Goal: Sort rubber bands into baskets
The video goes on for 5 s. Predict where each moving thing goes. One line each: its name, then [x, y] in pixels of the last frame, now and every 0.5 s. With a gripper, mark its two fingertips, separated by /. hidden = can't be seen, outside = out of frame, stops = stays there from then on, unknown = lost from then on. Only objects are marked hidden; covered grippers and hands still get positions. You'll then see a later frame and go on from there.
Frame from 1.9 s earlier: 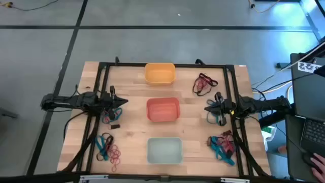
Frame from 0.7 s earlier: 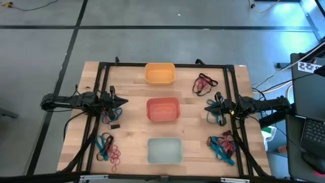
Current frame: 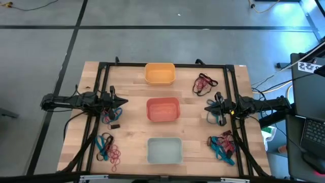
robot's left gripper: [128, 101]/[128, 101] [128, 101]/[128, 101] [128, 100]/[128, 100] [127, 98]/[127, 98] [128, 96]/[128, 96] [134, 98]/[134, 99] [131, 108]/[131, 108] [125, 114]/[125, 114] [125, 113]/[125, 114] [121, 110]/[123, 113] [121, 110]/[123, 113]
robot's right gripper: [204, 109]/[204, 109] [204, 109]/[204, 109] [204, 109]/[204, 109] [205, 105]/[205, 105] [207, 97]/[207, 96] [201, 94]/[201, 94] [197, 91]/[197, 91] [194, 92]/[194, 92] stops

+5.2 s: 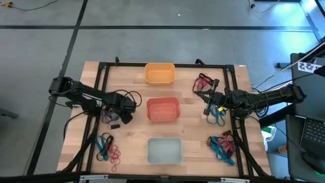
teal rubber band: [112, 115] [112, 115] [117, 110] [123, 104] [129, 98] [132, 94] [134, 91] [134, 94] [133, 99] [137, 99] [141, 99]
robot's left gripper: [121, 111]/[123, 114] [122, 112]/[123, 114] [128, 112]/[128, 113] [132, 107]/[132, 108] [135, 97]/[135, 98] [137, 87]/[137, 87] [139, 86]/[139, 86] [130, 90]/[130, 91] [136, 98]/[136, 98] [136, 94]/[137, 95] [137, 97]/[139, 102]

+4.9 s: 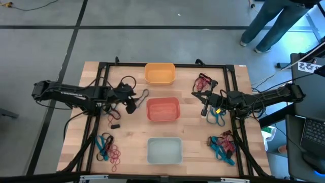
thin pink rubber band: [114, 114] [114, 114] [114, 114] [114, 114] [114, 114] [114, 114] [115, 112] hidden hidden [131, 117] [129, 120]
robot's left gripper: [137, 95]/[139, 100] [135, 106]/[136, 110] [134, 107]/[135, 111] [133, 107]/[134, 110] [134, 107]/[135, 110] [134, 108]/[134, 110] [136, 108]/[136, 108] [137, 106]/[137, 106] [135, 109]/[135, 109] [131, 118]/[131, 118] [129, 122]/[129, 122]

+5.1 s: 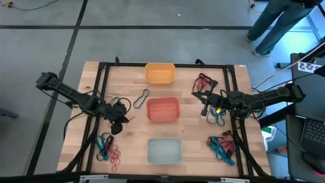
teal rubber band: [141, 99] [141, 99] [141, 99] [141, 99] [141, 99] [141, 99] [141, 99] [141, 99] [141, 99] [142, 98] [147, 90]
robot's left gripper: [129, 122]/[129, 122] [128, 123]/[128, 124] [127, 124]/[127, 125] [128, 121]/[129, 126] [132, 116]/[133, 121] [130, 103]/[133, 108] [131, 98]/[134, 102] [134, 99]/[138, 103] [136, 100]/[138, 103] [136, 101]/[136, 101] [139, 95]/[140, 96]

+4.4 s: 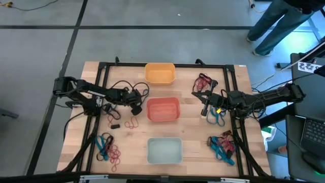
teal rubber band: [141, 99] [146, 91] [152, 84] [154, 76] [157, 71] [157, 75] stops
robot's left gripper: [137, 101]/[137, 101] [138, 97]/[139, 97] [147, 83]/[147, 83] [152, 68]/[152, 68] [152, 64]/[152, 64] [152, 68]/[153, 69] [153, 68]/[155, 73] [153, 79]/[154, 83] [147, 80]/[148, 85] stops
robot's right gripper: [192, 93]/[192, 93] [192, 93]/[192, 93] [192, 93]/[192, 93] [192, 93]/[192, 93] [192, 93]/[192, 93] [192, 93]/[192, 93] [193, 90]/[193, 90] [194, 86]/[194, 86] [196, 83]/[196, 83] [192, 87]/[192, 87] [194, 88]/[194, 88]

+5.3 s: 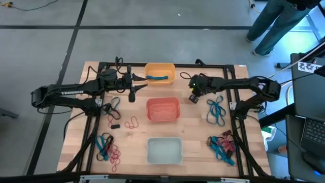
black rubber band: [208, 80] [208, 80] [208, 80] hidden hidden [205, 81] [192, 86] [193, 90] [191, 95] stops
thin pink rubber band: hidden hidden hidden hidden hidden [200, 83] [189, 95] [191, 92] stops
robot's right gripper: [193, 92]/[194, 90] [195, 94]/[197, 91] [195, 93]/[195, 93] [194, 85]/[194, 84] [195, 74]/[195, 74] [197, 75]/[197, 75] [194, 81]/[194, 81] [192, 88]/[193, 88] [196, 98]/[199, 94] [202, 97]/[204, 93] [200, 97]/[202, 95]

